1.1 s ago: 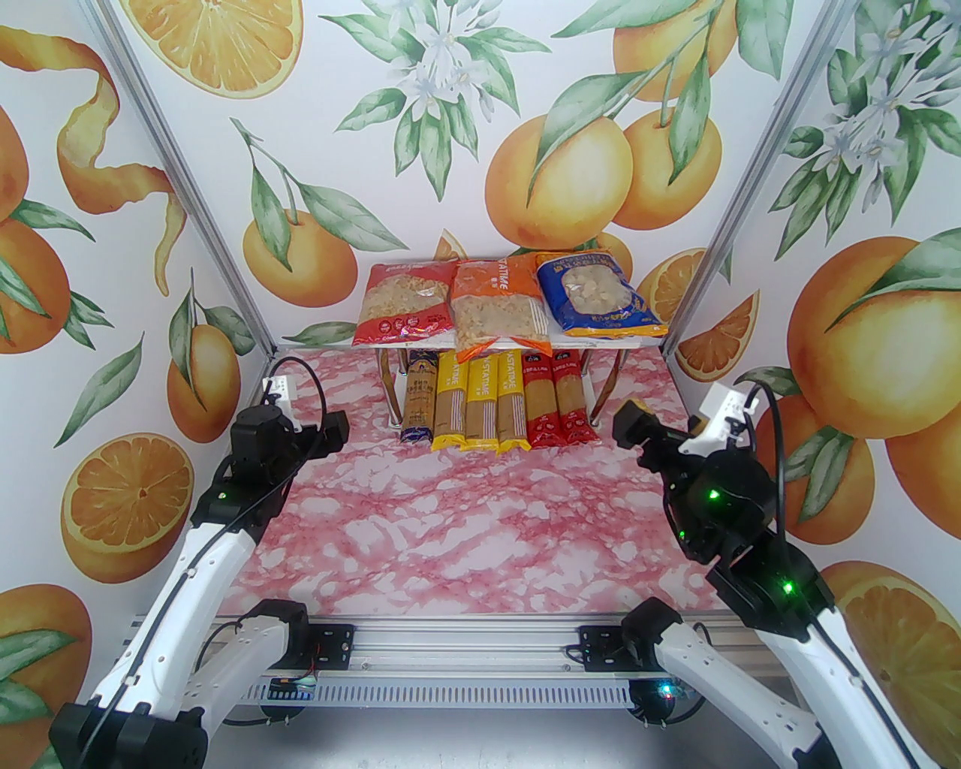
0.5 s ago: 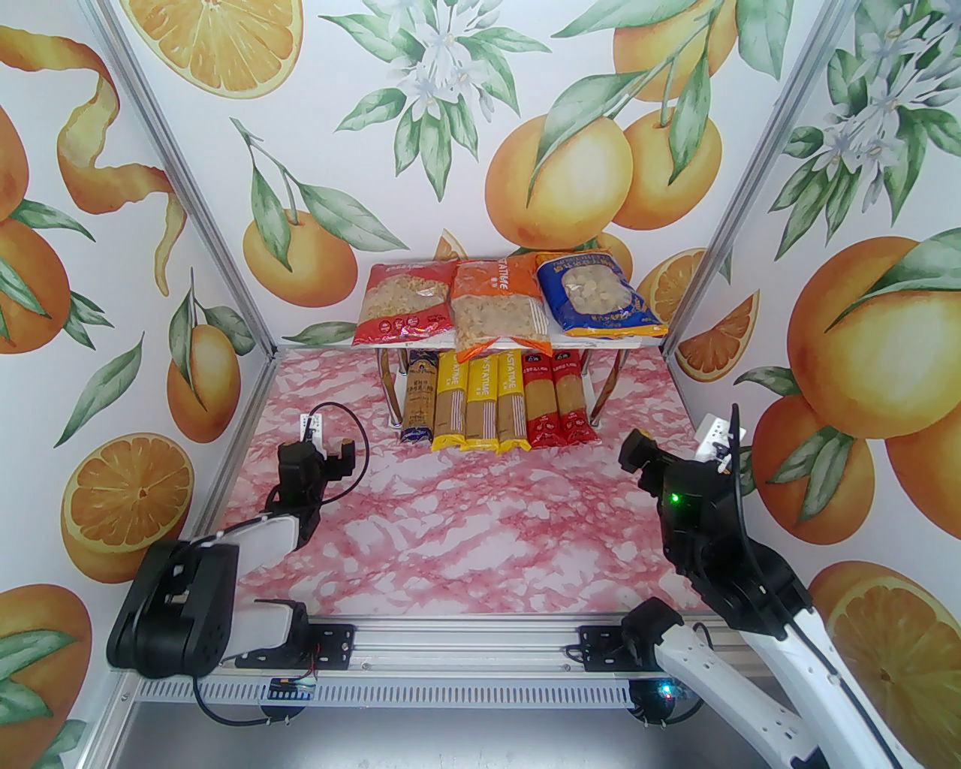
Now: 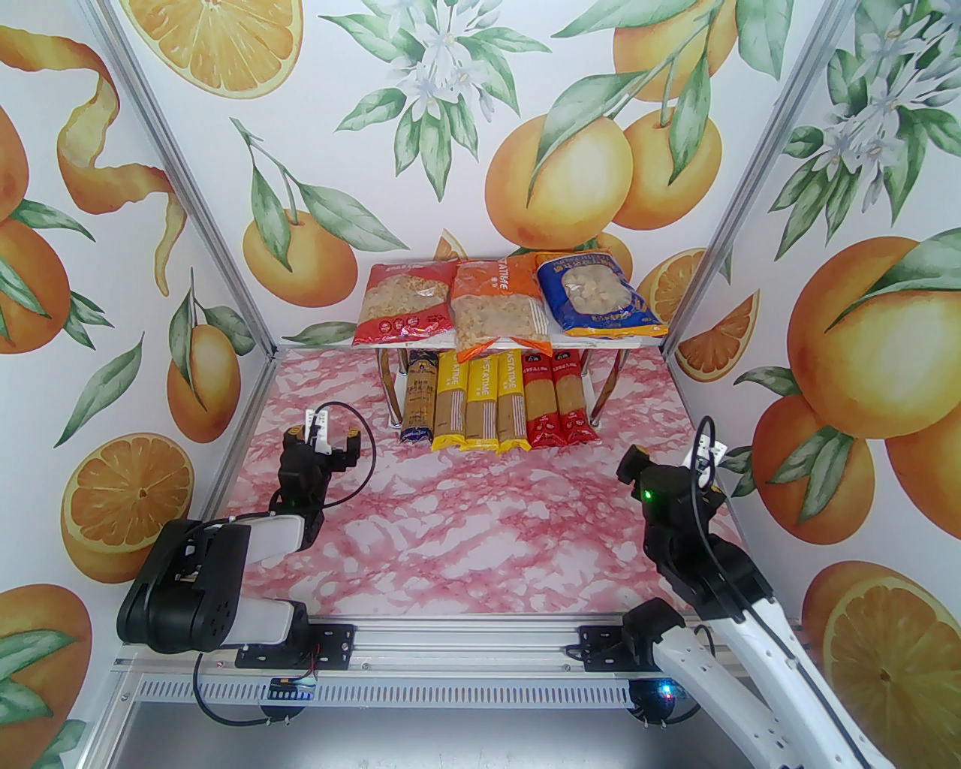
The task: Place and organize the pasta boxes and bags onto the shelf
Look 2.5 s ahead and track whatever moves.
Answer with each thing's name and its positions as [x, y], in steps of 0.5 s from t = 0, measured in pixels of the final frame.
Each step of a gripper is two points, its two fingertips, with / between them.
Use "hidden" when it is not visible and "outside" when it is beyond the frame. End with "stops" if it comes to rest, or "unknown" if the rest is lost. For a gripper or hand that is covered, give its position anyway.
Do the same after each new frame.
right gripper: [634, 445]/[706, 475] [625, 440]/[694, 475] [617, 440]/[676, 467] [601, 427]/[656, 443] [596, 424]/[650, 437] [592, 422]/[647, 436]

